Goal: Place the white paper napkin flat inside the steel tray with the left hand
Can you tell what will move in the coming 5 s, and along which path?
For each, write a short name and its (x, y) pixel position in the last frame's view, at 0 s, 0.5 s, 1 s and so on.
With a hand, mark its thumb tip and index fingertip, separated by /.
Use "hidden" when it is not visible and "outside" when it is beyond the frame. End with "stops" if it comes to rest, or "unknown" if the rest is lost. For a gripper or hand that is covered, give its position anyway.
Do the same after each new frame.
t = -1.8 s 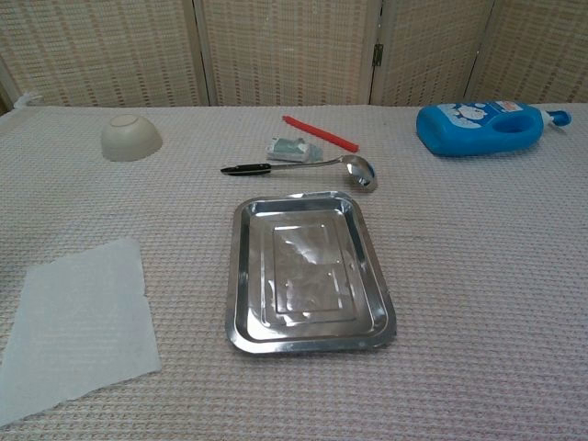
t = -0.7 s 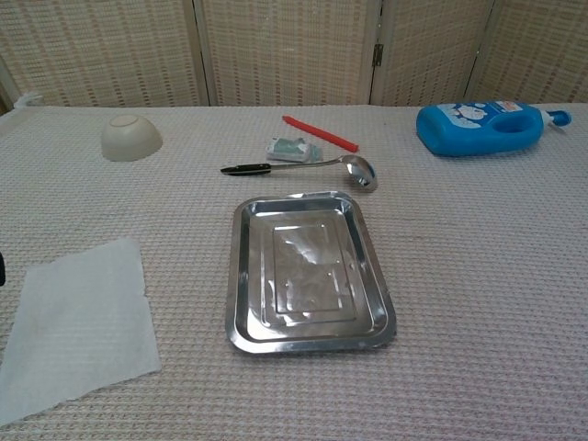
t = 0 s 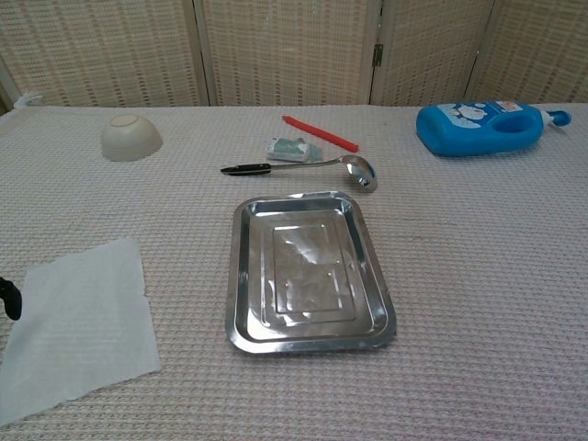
white paper napkin: (83, 326) (86, 325) (104, 319) (106, 302) (99, 289) (110, 206) (196, 173) (296, 198) (319, 242) (312, 267) (301, 264)
left robot hand: (0, 359)/(15, 317) (15, 352)/(38, 312) (40, 344)/(64, 312) (39, 322)/(68, 304) (29, 300)/(62, 289) (52, 213)/(77, 214) (134, 171)/(156, 179) (235, 193)/(257, 194) (262, 237)/(293, 221) (256, 260)/(293, 228) (250, 248)/(283, 208)

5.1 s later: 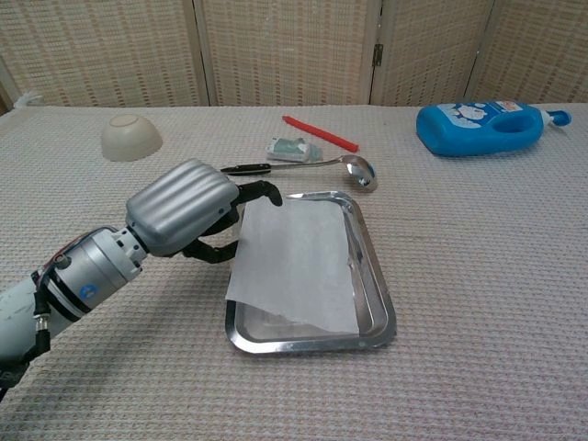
white paper napkin: (296, 264) (295, 270) (300, 272) (307, 272) (312, 272) (322, 272) (322, 277) (322, 277) (322, 277) (322, 277) (317, 271)
left robot hand: (245, 243)/(278, 204) (243, 262)/(277, 210) (246, 269)/(293, 199) (250, 273)/(309, 198) (249, 269)/(322, 190) (263, 269)/(354, 194) (259, 254)/(350, 174) (247, 244)/(307, 240) (268, 313)/(322, 309) (273, 329)/(322, 321) (266, 347)/(310, 324)

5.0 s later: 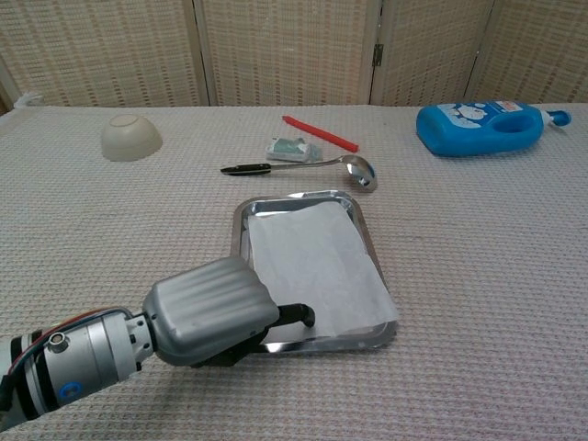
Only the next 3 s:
left robot hand: (266, 347)/(310, 324) (255, 349)/(295, 318) (249, 347)/(284, 312) (242, 343)/(279, 309) (242, 292)/(297, 279) (91, 224)/(112, 191) (0, 184)/(2, 139)

